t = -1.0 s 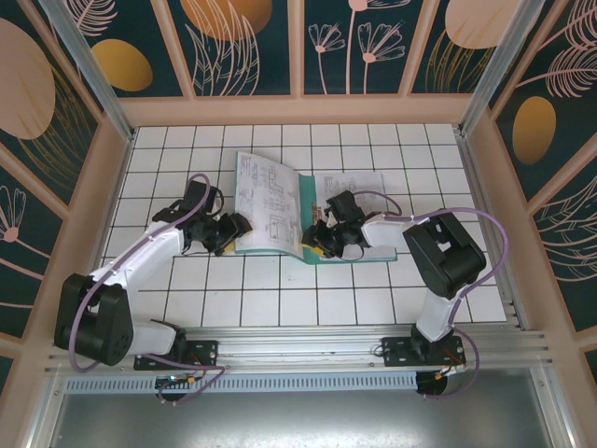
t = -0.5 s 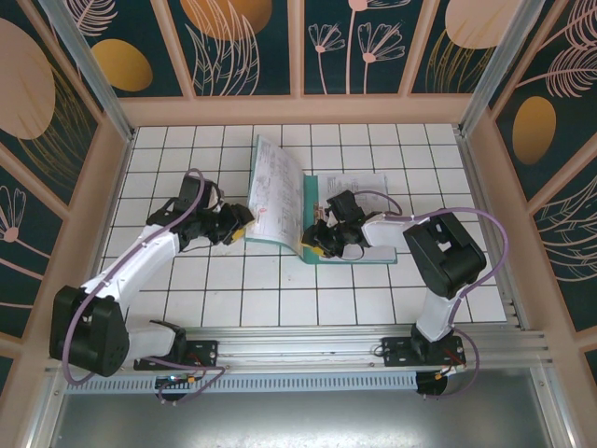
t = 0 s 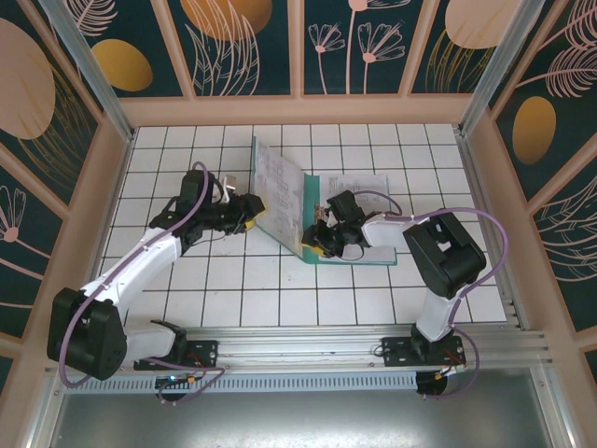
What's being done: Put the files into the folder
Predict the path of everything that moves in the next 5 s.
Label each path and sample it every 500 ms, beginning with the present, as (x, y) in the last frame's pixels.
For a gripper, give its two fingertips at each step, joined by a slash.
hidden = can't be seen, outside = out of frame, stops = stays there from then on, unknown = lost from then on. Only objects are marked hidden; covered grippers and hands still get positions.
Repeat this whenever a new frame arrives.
teal folder with papers: (320, 209) (320, 207) (310, 203) (305, 197) (312, 198) (321, 201) (327, 203) stops
robot's left gripper: (262, 215)/(267, 208) (263, 211)/(263, 210) (249, 211)/(250, 211) (247, 201)/(247, 201) (258, 189)/(261, 187) (312, 175)/(318, 172) (341, 195)/(350, 190) (326, 198)/(349, 186) (229, 186)/(263, 176) (164, 220)/(200, 213) (155, 216)/(190, 205)
robot's right gripper: (304, 244)/(312, 250) (303, 243)/(313, 249) (335, 209)/(342, 216) (370, 244)/(371, 244) (369, 245)/(370, 246) (368, 244)/(369, 245) (376, 247)/(377, 248) (384, 207)/(405, 227) (407, 193)/(436, 210) (413, 221)/(446, 233) (410, 207)/(442, 215)

